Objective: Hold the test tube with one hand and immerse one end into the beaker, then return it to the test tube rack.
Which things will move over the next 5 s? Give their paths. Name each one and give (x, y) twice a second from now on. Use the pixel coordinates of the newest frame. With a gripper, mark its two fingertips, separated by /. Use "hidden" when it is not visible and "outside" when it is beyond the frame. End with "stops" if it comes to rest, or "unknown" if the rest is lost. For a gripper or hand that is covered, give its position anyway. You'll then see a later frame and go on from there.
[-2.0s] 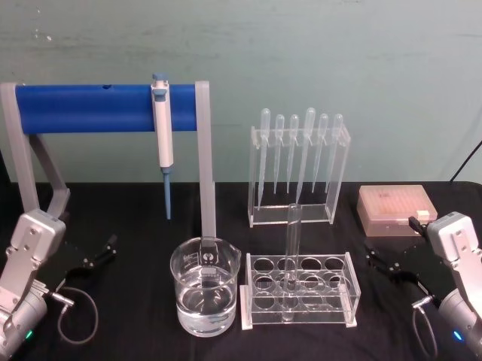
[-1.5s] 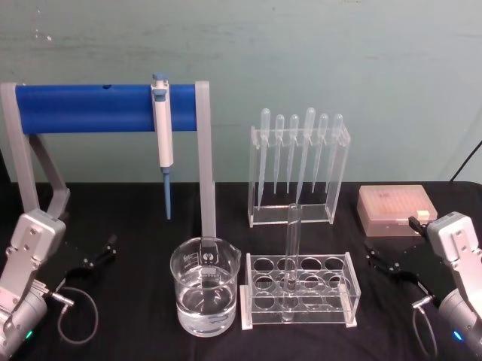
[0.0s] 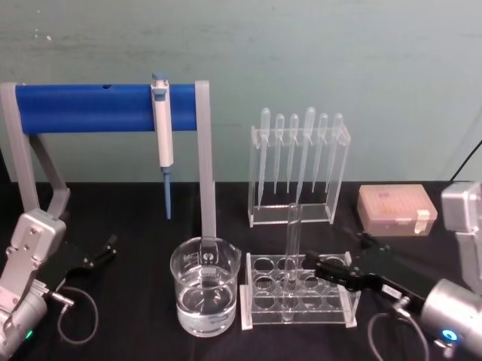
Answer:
glass test tube: (291, 262) (291, 262) (291, 262) (294, 251) (297, 232) (298, 216) (297, 202) (296, 189) stops
robot's right gripper: (307, 256)/(339, 234) (277, 245)/(307, 228) (269, 238)/(293, 225) (280, 231)/(290, 225) (286, 211)/(293, 206) (288, 174)/(297, 167) (285, 155)/(293, 148) stops

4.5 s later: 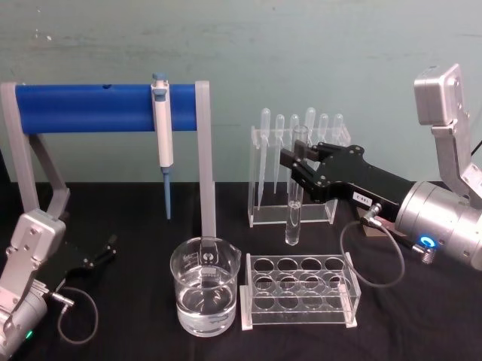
glass test tube: (296, 185) (296, 185) (296, 185) (276, 190) (242, 200) (209, 209) (203, 226) (204, 245) (205, 256) stops
robot's right gripper: (282, 157)/(291, 150) (282, 157)/(290, 151) (282, 157)/(290, 150) (282, 157)/(290, 150) (229, 160)/(238, 153) (186, 178)/(194, 170) (187, 216)/(195, 207) (189, 235)/(197, 227) stops

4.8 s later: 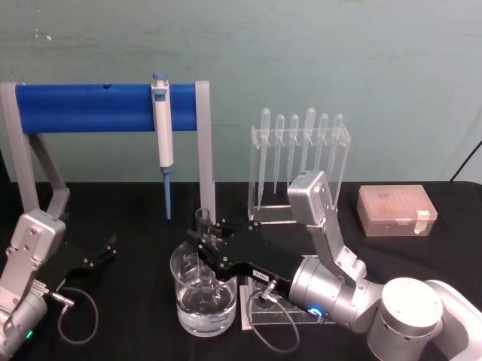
glass test tube: (205, 256) (205, 256) (205, 256) (205, 256) (205, 256) (205, 256) (205, 256) (205, 256) (205, 256) (205, 254) (206, 239)

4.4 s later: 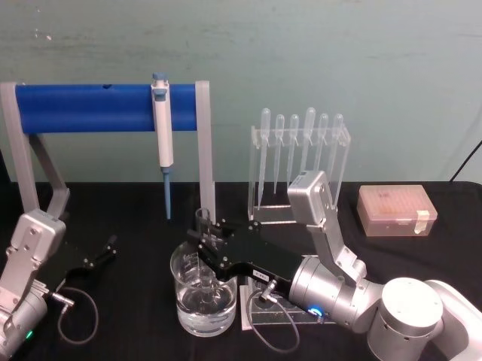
glass test tube: (205, 256) (206, 242) (207, 227) (217, 215) (260, 209) (303, 204) (298, 214) (293, 224) (289, 235) (285, 244) (291, 244)
robot's right gripper: (191, 234)/(198, 226) (191, 234)/(198, 226) (193, 230)/(200, 222) (194, 178)/(203, 169) (262, 158)/(270, 152) (292, 179)/(300, 173) (293, 191)/(301, 185) (283, 196)/(291, 190) (278, 209)/(286, 203) (271, 225)/(285, 213) (289, 232)/(320, 208)

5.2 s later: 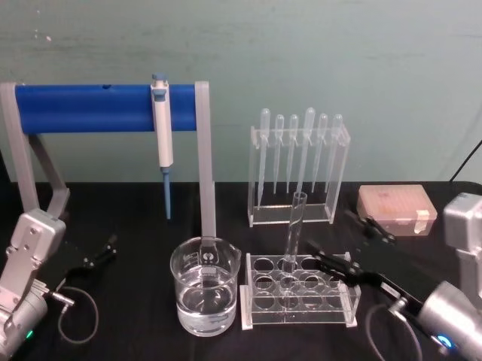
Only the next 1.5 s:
robot's right gripper: (309, 246)/(345, 219) (353, 237)/(394, 219) (346, 219)/(390, 201) (362, 218)/(406, 201)

